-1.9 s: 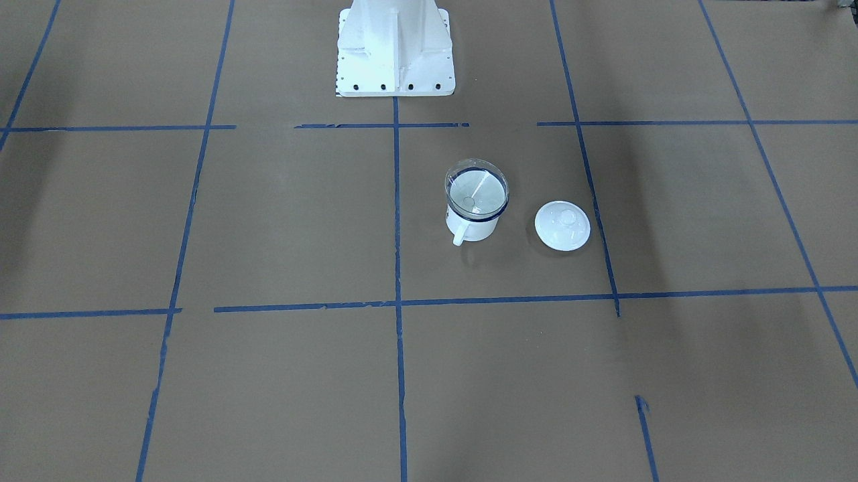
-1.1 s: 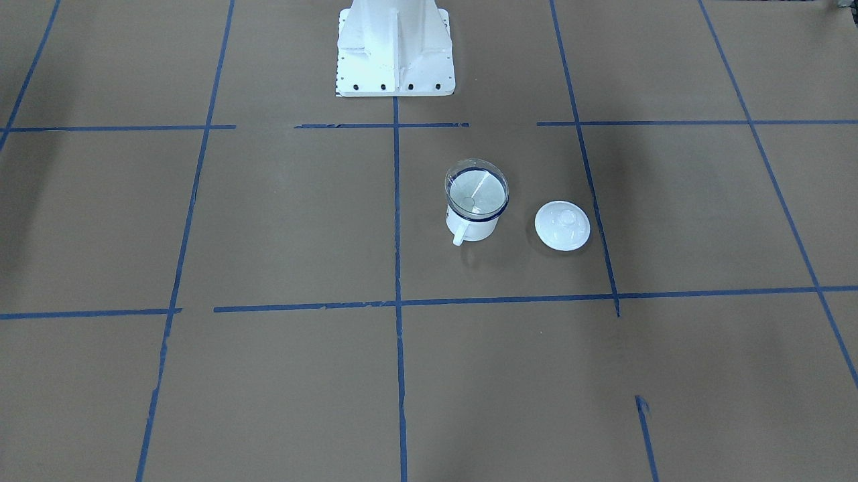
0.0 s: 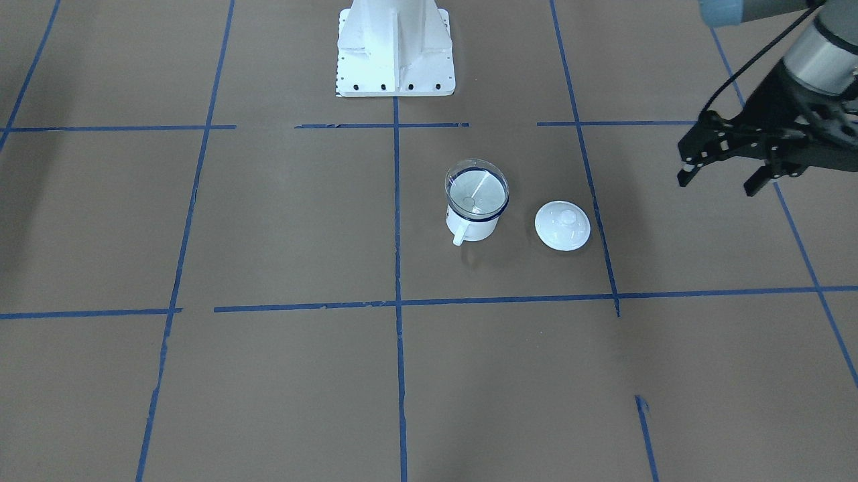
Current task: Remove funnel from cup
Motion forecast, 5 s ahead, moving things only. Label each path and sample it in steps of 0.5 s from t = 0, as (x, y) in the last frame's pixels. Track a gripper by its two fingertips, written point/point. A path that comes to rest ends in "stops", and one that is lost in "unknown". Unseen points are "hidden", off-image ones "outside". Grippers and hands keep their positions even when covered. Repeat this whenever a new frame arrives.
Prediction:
clear funnel: (476, 190) (476, 190) (476, 190) (476, 190) (475, 190) (471, 190) (477, 183) (487, 178) (522, 189) (557, 200) (591, 274)
robot's left gripper: (750, 192)/(688, 183) (632, 195)/(574, 185) (575, 191)/(519, 184) (502, 189)/(449, 190) (469, 186)/(423, 190) (452, 185)/(426, 187) (447, 185)/(440, 186) (456, 173)/(452, 173) (476, 157)/(472, 158) (518, 158)/(512, 159) (562, 283)/(558, 285)

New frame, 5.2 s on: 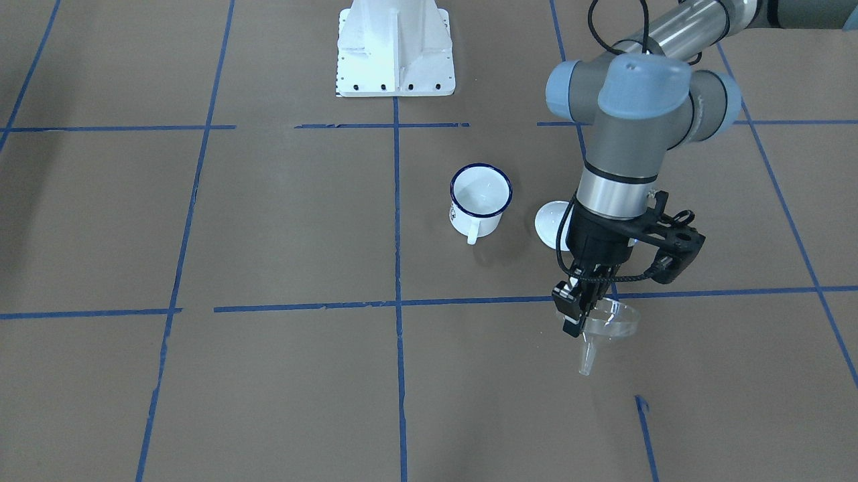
clear funnel: (606, 325) (588, 336) (573, 344) (561, 351) stops
robot's left gripper: (574, 329)/(571, 331) (564, 346)/(562, 348) (561, 349)/(559, 351) (565, 340)/(552, 356) (575, 307)/(546, 324) (610, 250)/(572, 261) (632, 232)/(585, 240) (607, 229)/(561, 235) (588, 225)/(545, 230) (583, 225)/(550, 229) (581, 225)/(552, 228)

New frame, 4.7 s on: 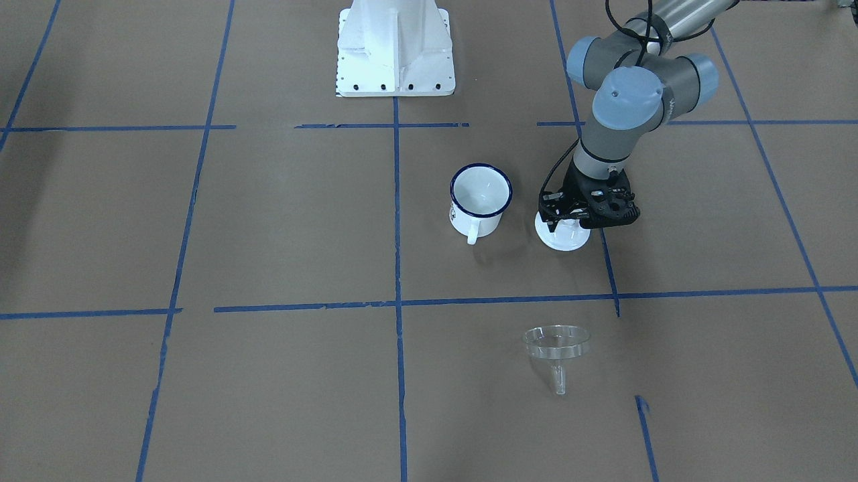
white round lid: (562, 225) (562, 225) (562, 225) (562, 220) (562, 214) (545, 189) (525, 162) (510, 169) (496, 177) (481, 185) (481, 185)
robot's left gripper: (582, 226)/(551, 229) (581, 225)/(552, 228) (584, 221)/(555, 225) (580, 221)/(557, 224) (576, 210)/(559, 212) (581, 165)/(562, 168) (526, 157)/(507, 162) (500, 175)/(482, 179) stops

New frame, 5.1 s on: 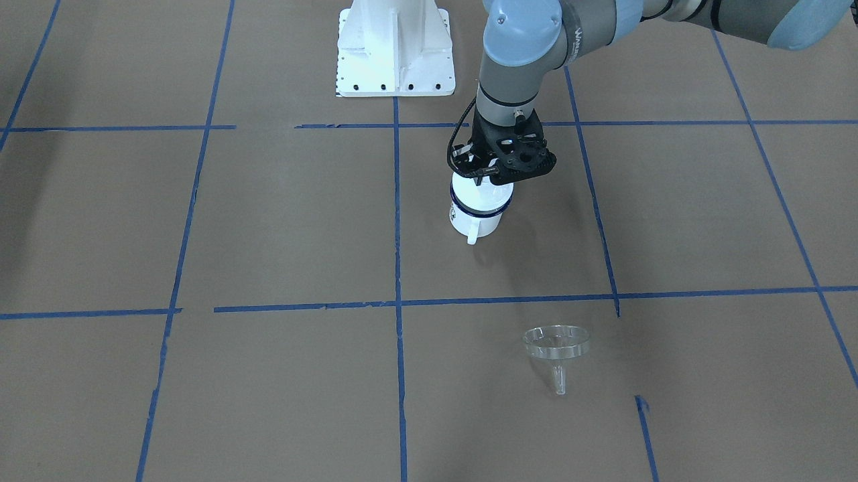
robot's left gripper: (496, 178)/(478, 183) (497, 178)/(479, 182) (495, 179)/(478, 183) (495, 180)/(477, 184) (511, 173)/(465, 184) (512, 171)/(463, 182) (501, 167)/(452, 177) (479, 183)/(430, 193) (465, 189)/(416, 198) (459, 183)/(411, 192) (456, 189)/(409, 197)

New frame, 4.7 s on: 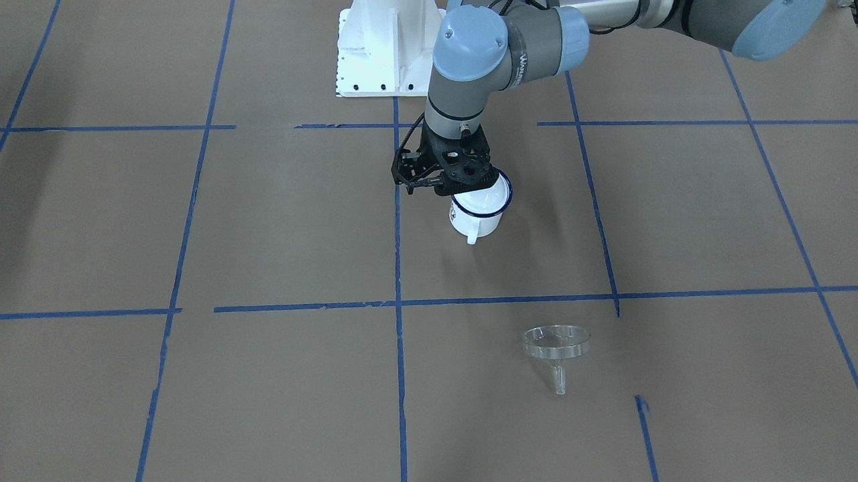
robot's left gripper: (459, 183)/(411, 192) (455, 190)/(408, 198) (457, 185)/(409, 192) (528, 184)/(474, 187) (661, 224)/(600, 221) (842, 270)/(780, 261) outside outside outside outside outside

